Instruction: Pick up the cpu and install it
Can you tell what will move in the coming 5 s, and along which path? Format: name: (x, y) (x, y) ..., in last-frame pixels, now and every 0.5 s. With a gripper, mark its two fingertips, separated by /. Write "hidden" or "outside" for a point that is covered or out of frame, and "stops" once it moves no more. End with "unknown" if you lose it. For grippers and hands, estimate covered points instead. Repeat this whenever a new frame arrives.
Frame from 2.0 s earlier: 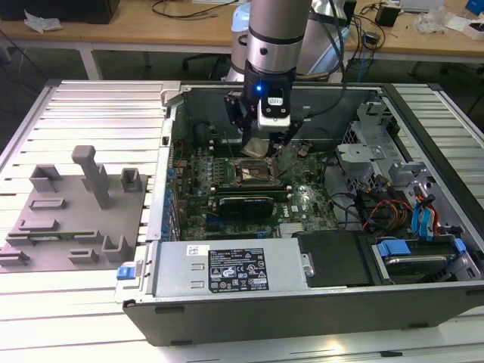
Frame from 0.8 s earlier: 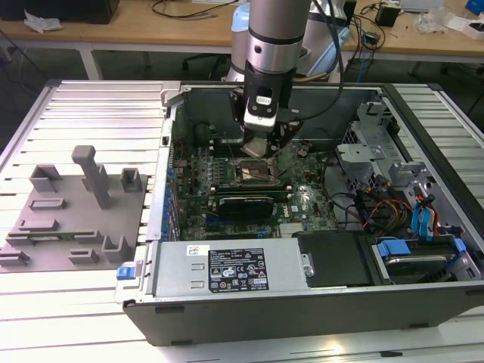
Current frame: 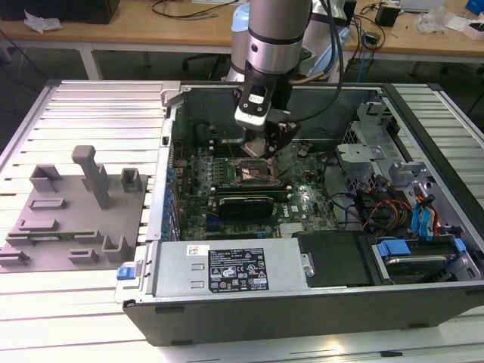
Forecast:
square silver CPU: (256, 147) (256, 148) (256, 148) (256, 148) (256, 148) (256, 148) (256, 149) (256, 154) (256, 158) (256, 162) (256, 164)
gripper: (267, 157)/(251, 144) (267, 158)/(252, 143) (266, 158)/(254, 143) (265, 159)/(255, 143) (264, 159)/(256, 143) (263, 160)/(258, 143) (263, 161)/(258, 144) (262, 164)/(258, 148) (261, 169)/(257, 152) (261, 172)/(256, 156) (260, 174)/(256, 157)

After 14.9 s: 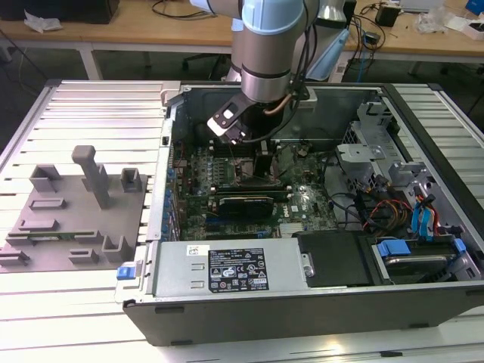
gripper: (258, 177)/(255, 159) (258, 176)/(255, 158) (258, 176)/(255, 158) (257, 170)/(256, 166) (256, 168)/(256, 168) (256, 168)/(256, 168) stops

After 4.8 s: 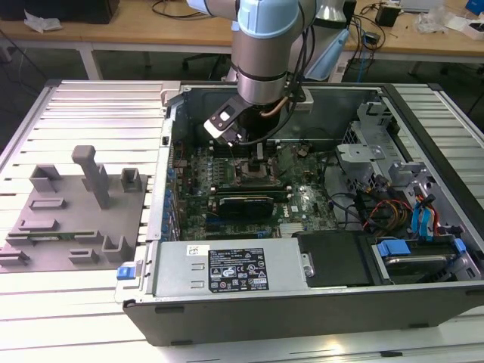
gripper: (253, 171)/(253, 170) (253, 170)/(253, 170) (254, 167)/(254, 167) (255, 160)/(255, 160) (255, 153)/(255, 153) (256, 151)/(256, 151) stops

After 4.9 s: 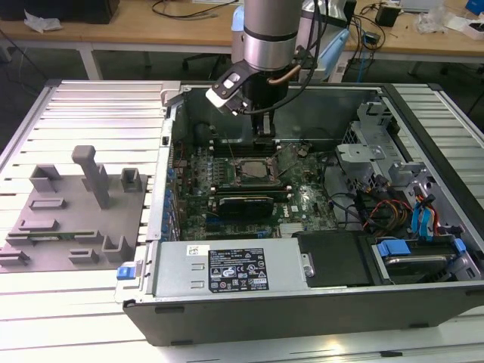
gripper: (258, 150)/(258, 150) (265, 150)/(265, 150) (265, 148)/(265, 148) (267, 148)/(266, 147) (274, 148)/(273, 147) (281, 147)/(281, 147) (291, 147)/(291, 147) (300, 147)/(300, 147) (306, 147)/(306, 147) (306, 147)/(306, 147) (305, 151)/(305, 151)

